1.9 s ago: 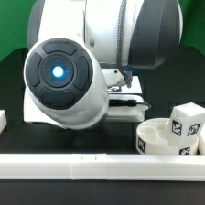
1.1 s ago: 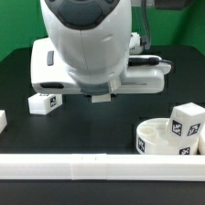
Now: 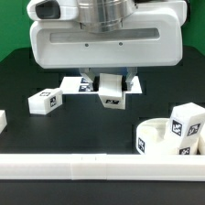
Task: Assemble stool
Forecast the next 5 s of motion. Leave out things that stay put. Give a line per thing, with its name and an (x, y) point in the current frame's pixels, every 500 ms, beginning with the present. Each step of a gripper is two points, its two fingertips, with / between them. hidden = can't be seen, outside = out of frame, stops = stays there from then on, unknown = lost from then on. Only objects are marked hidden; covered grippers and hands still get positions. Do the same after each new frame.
white stool leg: (112, 91) (125, 90) (127, 91) (129, 92) (131, 93) (137, 95) (143, 98) (148, 100) (148, 104) (148, 108) (148, 109)
gripper: (100, 89)/(121, 89) (114, 79)/(138, 78) (118, 77)/(141, 76) (122, 75)/(144, 74) (122, 78)/(144, 77) (139, 79)/(161, 78) (140, 81)/(163, 79) (136, 85)/(158, 84) (136, 89)/(157, 88) (137, 94)/(158, 93) (137, 95)/(158, 94)

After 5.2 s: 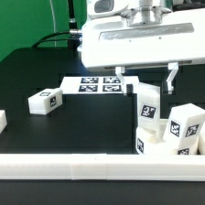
gripper: (136, 95)/(158, 94) (125, 95)/(167, 93) (127, 81)/(171, 78) (129, 82)/(172, 78) (125, 80)/(167, 76) (124, 81)/(166, 77) (120, 85)/(156, 74) (130, 88)/(151, 75) (134, 92)/(146, 78) (143, 101)/(153, 85) (142, 99)/(149, 88)

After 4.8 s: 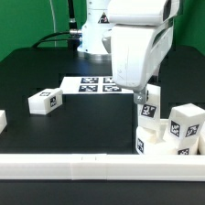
white stool leg: (149, 108) (148, 108) (147, 108) (147, 108) (148, 108) (151, 108) (153, 108) (154, 107) (159, 107) stops
round white stool seat: (167, 141) (167, 141) (165, 144) (165, 144) (166, 143) (168, 143) stops
white stool leg: (184, 126) (184, 126) (175, 132) (172, 132) stops
gripper: (141, 101)/(150, 86) (142, 98)/(148, 90) (137, 97)/(152, 91) (136, 95)/(156, 92) (138, 93)/(160, 93) (144, 91)/(164, 95) (150, 91)/(164, 97) (153, 90)/(164, 97) (151, 86)/(171, 99) (152, 76)/(176, 87) (150, 77)/(188, 82)

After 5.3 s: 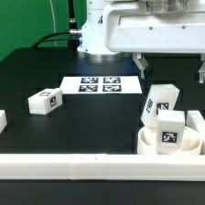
white stool leg: (159, 107) (159, 107) (159, 107) (159, 107) (159, 107) (159, 107) (159, 107) (159, 108) (153, 108) (153, 108) (151, 109)
round white stool seat: (170, 144) (170, 144) (170, 144) (170, 144) (170, 144) (170, 144) (169, 143) (169, 143) (158, 142) (157, 142) (155, 143)
white stool leg: (170, 132) (170, 132) (170, 132) (170, 132) (170, 132) (170, 132) (168, 131) (166, 130) (148, 129) (143, 129) (141, 129)
gripper: (151, 79)/(193, 81) (150, 83)/(193, 79) (152, 89)/(184, 79) (155, 92)/(173, 79) (160, 95)/(162, 80) (162, 99)/(153, 84) (160, 103)/(153, 88) (157, 100)/(154, 91) (148, 99)/(153, 91) (145, 98)/(158, 92) (140, 99)/(155, 93)

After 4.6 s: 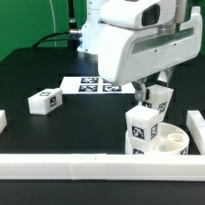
white stool leg: (154, 108) (150, 109) (149, 109) (150, 109) (153, 109) (158, 108) (166, 108) (171, 108) (176, 107) stops
round white stool seat: (157, 143) (155, 143) (153, 142) (154, 142) (155, 143) (158, 142) (163, 142) (165, 141) (167, 141) stops
white stool leg: (143, 129) (141, 129) (137, 127) (135, 126) (133, 124) (135, 122) (138, 119) (140, 118) (143, 116) stops
gripper: (144, 98)/(158, 92) (139, 98)/(155, 93) (137, 97)/(157, 94) (141, 96)/(162, 96) (145, 94)/(164, 98) (152, 94)/(167, 100) (167, 93)/(174, 101) (173, 90)/(179, 103) (173, 78)/(189, 91) (172, 75)/(192, 87) (169, 78)/outside

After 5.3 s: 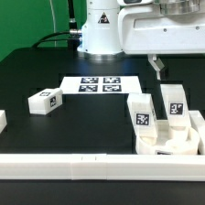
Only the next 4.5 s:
round white stool seat: (167, 141) (167, 141) (167, 141) (167, 141) (167, 141) (167, 141) (165, 141) (161, 139) (159, 139) (158, 139)
white stool leg: (143, 116) (143, 116) (143, 116) (143, 116) (143, 116) (142, 116) (140, 116) (138, 113) (137, 111) (137, 110)
gripper: (167, 79)/outside (165, 84)/outside (165, 89)/(196, 78) (168, 94)/(184, 82) (173, 98)/(175, 85) (172, 103)/(173, 89) (170, 99)/(174, 92) (164, 97)/(178, 92) (165, 97)/(184, 94) (166, 95)/(187, 95)

